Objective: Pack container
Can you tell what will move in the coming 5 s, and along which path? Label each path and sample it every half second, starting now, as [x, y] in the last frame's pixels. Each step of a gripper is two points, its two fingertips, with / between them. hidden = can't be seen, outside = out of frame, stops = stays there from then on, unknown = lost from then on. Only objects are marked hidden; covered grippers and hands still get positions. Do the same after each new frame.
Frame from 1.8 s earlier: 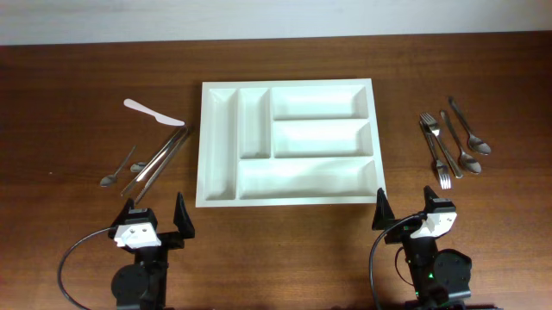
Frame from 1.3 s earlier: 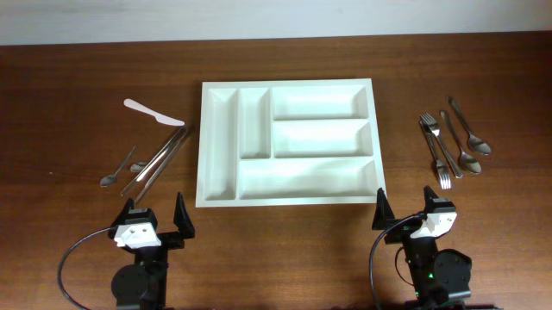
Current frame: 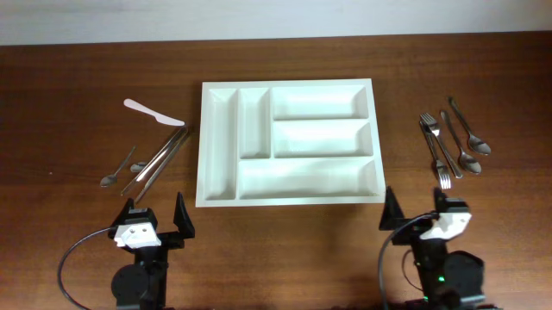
robot's right gripper: [391, 189]/[435, 191] [427, 176]/[486, 183] [403, 109]/[446, 130] [496, 133]/[520, 171] [491, 131]/[506, 163] [488, 142]/[498, 173] [492, 139]/[503, 169] [485, 136]/[494, 161] [473, 138]/[482, 160] [477, 144]/[480, 152] [479, 147]/[479, 147]

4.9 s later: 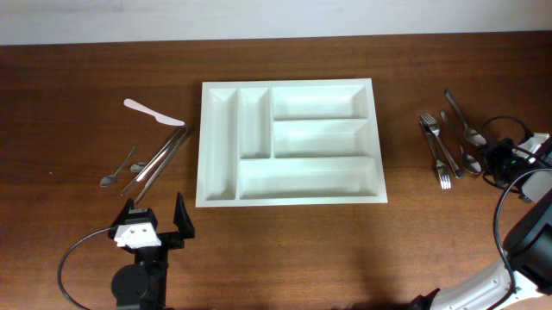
large metal spoon: [465, 120] [465, 120] [465, 120] [465, 120] [454, 108] [444, 105] [442, 106] [440, 102] [437, 92] [434, 79] [415, 63]
robot's right gripper: [479, 148]/[479, 148] [476, 136]/[482, 150] [477, 137]/[483, 151] [476, 133]/[482, 146] [462, 122]/[468, 134] [465, 129]/[465, 129] [462, 127]/[466, 136] [448, 116]/[454, 127] [449, 122]/[449, 122] [455, 97]/[455, 97] [442, 81]/[442, 81]

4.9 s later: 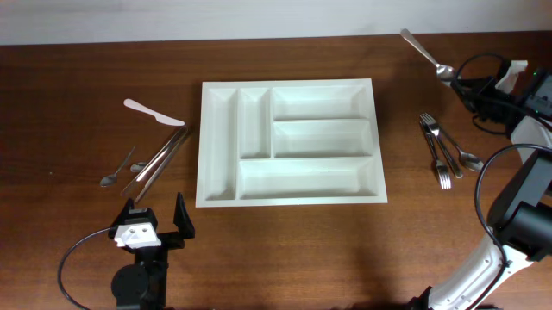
large metal spoon: [432, 59] [345, 78] [337, 104] [328, 130] [325, 140] stops
robot's right gripper: [451, 82]/[451, 82] [375, 94]/[375, 94] [361, 117]/[361, 117] [362, 133]/[363, 133] [362, 102]/[375, 107] [440, 111]/[466, 126] [461, 132]/[488, 147] [456, 135]/[484, 148] [449, 144]/[476, 154] [440, 148]/[469, 155] [437, 139]/[472, 149]

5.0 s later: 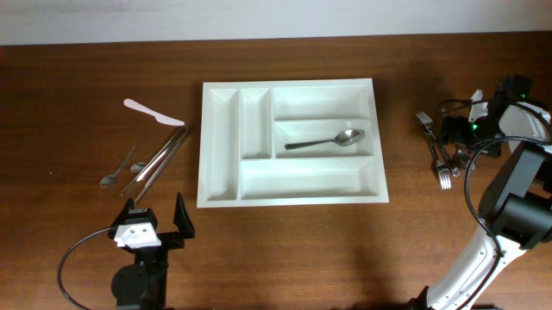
large metal spoon: [457, 142] [458, 142] [457, 142] [456, 142] [452, 141] [451, 140] [453, 128] [453, 111] [420, 100] [376, 107] [343, 115]
robot's right gripper: [437, 139]/[472, 149] [443, 140]/[478, 152] [457, 147]/[486, 160] [449, 148]/[464, 153] [451, 149]/[452, 150] [450, 147]/[450, 148] [454, 131]/[454, 131] [452, 118]/[452, 118] [415, 103]/[415, 103] [372, 112]/[373, 112] [333, 132]/[333, 132]

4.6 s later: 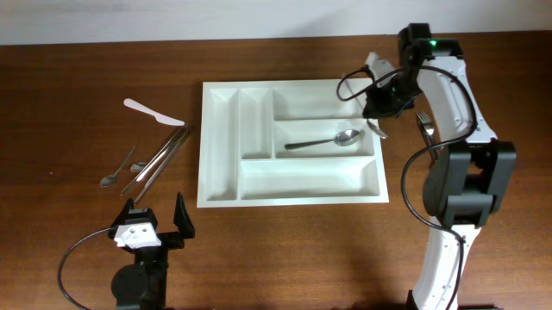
large metal spoon: [365, 109] [335, 117] [320, 132] [318, 144] stops
metal fork: [436, 156] hidden hidden [436, 156] [436, 156] [436, 156] [436, 156] [436, 156] [420, 153] [403, 150] [403, 148]
robot's right gripper: [362, 116]/[362, 116] [328, 132]/[328, 132] [328, 131]/[328, 131] [326, 132]/[332, 123] [410, 99]/[427, 97] [427, 116]/[449, 119] [428, 105]/[459, 109] [418, 115]/[448, 120] [418, 121]/[440, 125] [425, 123]/[431, 124] [428, 118]/[434, 119]

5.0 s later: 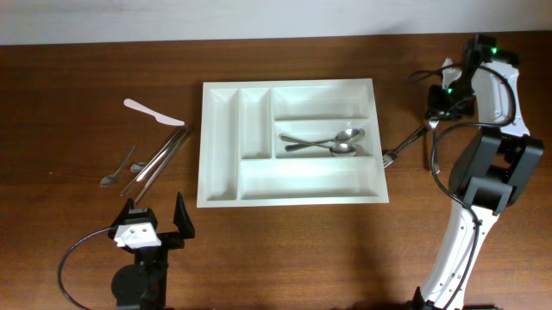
metal fork: [434, 139] [432, 111] [403, 98] [389, 95] [389, 95] [389, 95] [388, 95] [387, 96] [386, 98] [391, 101] [403, 99]
robot's right gripper: [429, 115]/[435, 117] [427, 96]/[433, 97] [387, 48]/[388, 48] [350, 39]/[350, 39] [374, 52]/[391, 58] [393, 58]/[412, 69] [392, 71]/[409, 81] [387, 78]/[401, 87] [388, 85]/[395, 89] [401, 91]/[401, 91] [409, 91]/[409, 91]

